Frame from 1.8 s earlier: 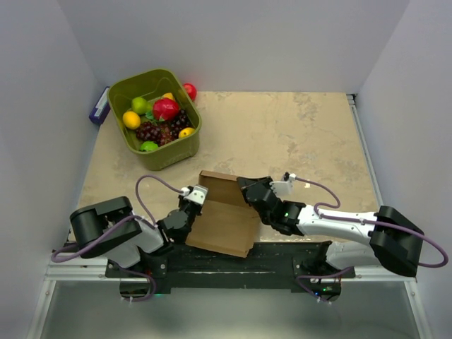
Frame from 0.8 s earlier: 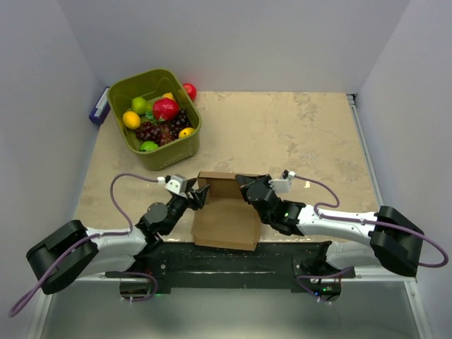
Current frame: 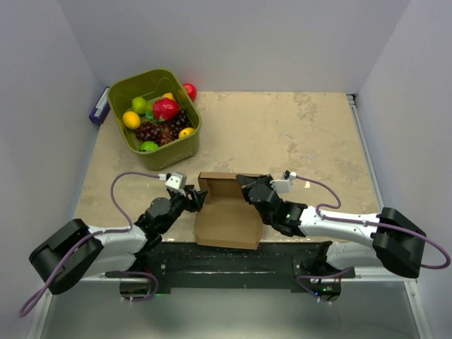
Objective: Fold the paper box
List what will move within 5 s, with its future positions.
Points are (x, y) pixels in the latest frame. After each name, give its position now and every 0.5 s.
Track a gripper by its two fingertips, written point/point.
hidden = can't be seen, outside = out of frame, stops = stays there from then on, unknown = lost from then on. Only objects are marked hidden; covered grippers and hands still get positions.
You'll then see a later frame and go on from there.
robot's left gripper: (194, 185)/(207, 189) (198, 185)/(206, 189) (202, 187)/(207, 190) (203, 187)/(208, 190) (206, 185)/(207, 186) (205, 182)/(206, 182) (204, 181)/(205, 181) (197, 180)/(210, 185) (189, 175)/(205, 178) (195, 173)/(209, 174) (201, 173)/(208, 174)

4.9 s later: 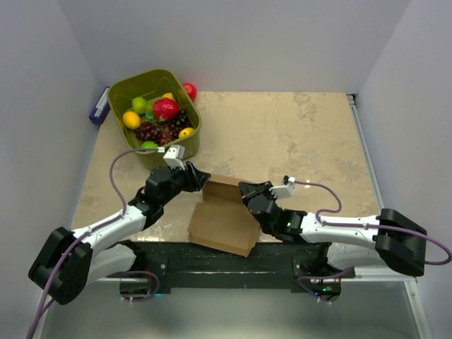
brown cardboard box: (226, 215) (232, 211) (235, 209) (236, 208) (235, 209) (234, 209) (234, 210) (233, 210) (234, 209) (236, 209) (238, 209)
robot's right gripper: (241, 183)/(241, 184) (240, 184)/(249, 190) (250, 189)/(263, 192) (258, 169)/(271, 172) (255, 172)/(265, 175) (254, 176)/(262, 179) (254, 178)/(259, 181) (253, 177)/(257, 181) (254, 177)/(254, 177) (259, 178)/(261, 181) (265, 181)/(270, 183)

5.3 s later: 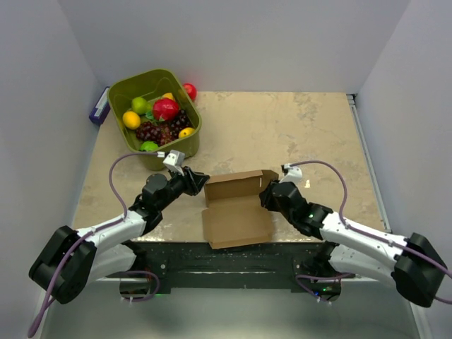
brown cardboard box: (239, 208) (239, 207) (239, 207) (239, 206) (238, 207) (239, 206) (239, 207) (238, 208) (245, 216) (246, 225) (246, 225)
robot's left gripper: (203, 174)/(208, 176) (203, 174)/(208, 175) (203, 173)/(208, 175) (203, 173)/(208, 175) (203, 172)/(208, 174) (203, 172)/(208, 174) (203, 172)/(207, 173) (201, 178)/(206, 179) (200, 180)/(206, 181) (203, 171)/(215, 177) (227, 173)/(240, 188)
robot's right gripper: (261, 194)/(266, 195) (262, 194)/(272, 195) (259, 186)/(270, 187) (260, 188)/(266, 188) (255, 190)/(258, 190) (250, 193)/(254, 192) (246, 194)/(253, 194) (242, 198)/(259, 196) (259, 191)/(280, 191) (264, 194)/(285, 195) (275, 183)/(298, 185)

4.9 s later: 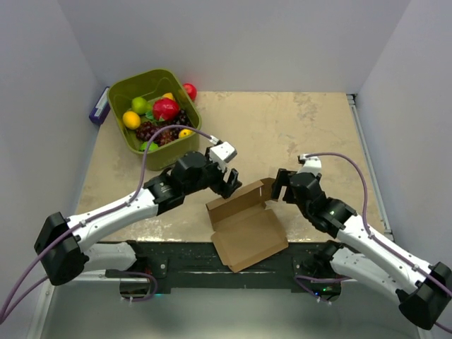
brown cardboard box: (246, 225) (246, 225) (245, 223) (237, 215) (229, 213) stops
robot's left gripper: (227, 169)/(241, 183) (229, 183)/(240, 200) (233, 191)/(238, 200) (227, 184)/(231, 190) (218, 183)/(220, 190) (215, 182)/(218, 188) stops
robot's right gripper: (273, 185)/(296, 187) (276, 184)/(298, 185) (275, 186)/(297, 187) (266, 183)/(287, 182) (254, 178)/(274, 175) (253, 182)/(269, 178) (253, 197)/(259, 196) (253, 208)/(256, 207) (255, 211)/(256, 211) (254, 210)/(258, 209) (256, 183)/(270, 183)

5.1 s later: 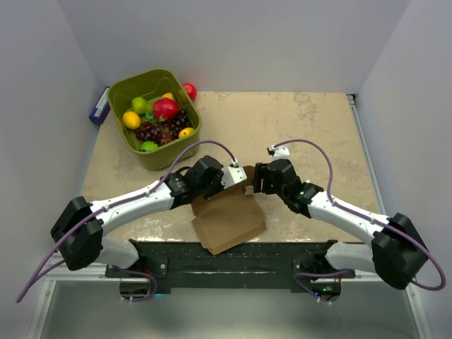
robot's right gripper: (253, 181)/(268, 180) (250, 174)/(260, 171) (252, 174)/(252, 174) (250, 182)/(250, 182) (247, 185)/(247, 185) (251, 185)/(259, 183) (272, 166)/(286, 166) (256, 175)/(269, 173) (250, 185)/(261, 181) (247, 186)/(258, 181) (245, 185)/(256, 179)

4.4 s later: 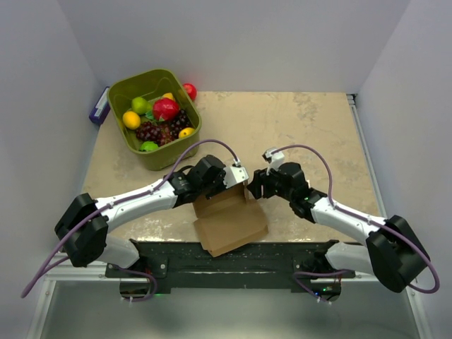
robot's right gripper: (247, 186)/(258, 181) (245, 186)/(256, 180) (243, 183)/(254, 176) (241, 181)/(252, 172) (238, 178)/(246, 171) (240, 176)/(243, 173) (249, 179)/(250, 178) (247, 185)/(258, 181) (253, 186)/(267, 182) (253, 192)/(264, 188) (251, 189)/(259, 185)

